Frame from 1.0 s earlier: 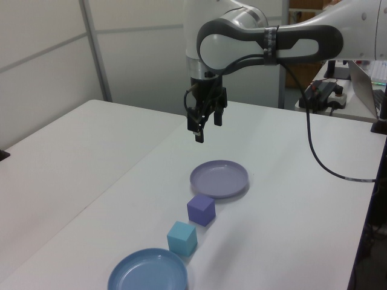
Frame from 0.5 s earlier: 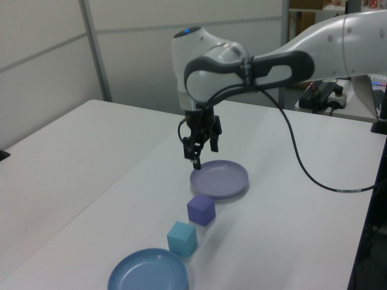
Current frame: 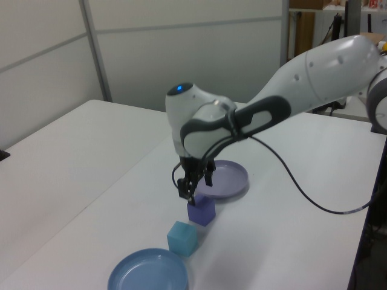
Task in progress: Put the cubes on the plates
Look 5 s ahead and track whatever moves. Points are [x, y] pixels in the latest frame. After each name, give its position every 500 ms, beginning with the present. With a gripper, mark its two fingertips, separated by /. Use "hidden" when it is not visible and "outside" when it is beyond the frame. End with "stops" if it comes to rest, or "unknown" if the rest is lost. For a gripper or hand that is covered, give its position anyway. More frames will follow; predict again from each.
purple cube: [201, 210] [204, 207] [199, 194] [214, 168] [214, 173] [213, 173] [213, 173] [213, 173] [213, 173] hidden [213, 173]
light blue cube: [182, 239] [182, 239] [182, 239] [182, 239] [182, 239] [182, 239] [182, 239] [183, 238] [177, 226] [157, 252] [156, 268]
gripper: [210, 186]/[193, 204] [208, 196]/[195, 212] [196, 190]/[184, 201] [221, 160]/[210, 169] [210, 163]/[192, 177] [197, 195]/[183, 215] [190, 212]/[178, 234] [193, 221]/[182, 243] [186, 218]/[179, 231] [167, 240]/[158, 255] [166, 253]/[155, 272]

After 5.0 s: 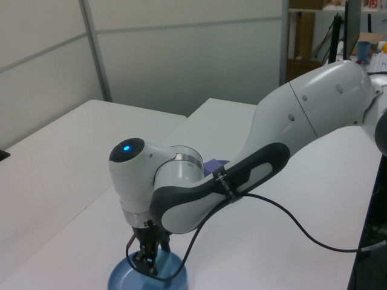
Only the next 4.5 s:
gripper: [166, 253]/[155, 272] [168, 221]/[144, 245] [216, 142]/[193, 157] [221, 130]/[200, 144] [231, 119]/[212, 133] [236, 120]/[221, 136] [235, 114]/[219, 131] stops

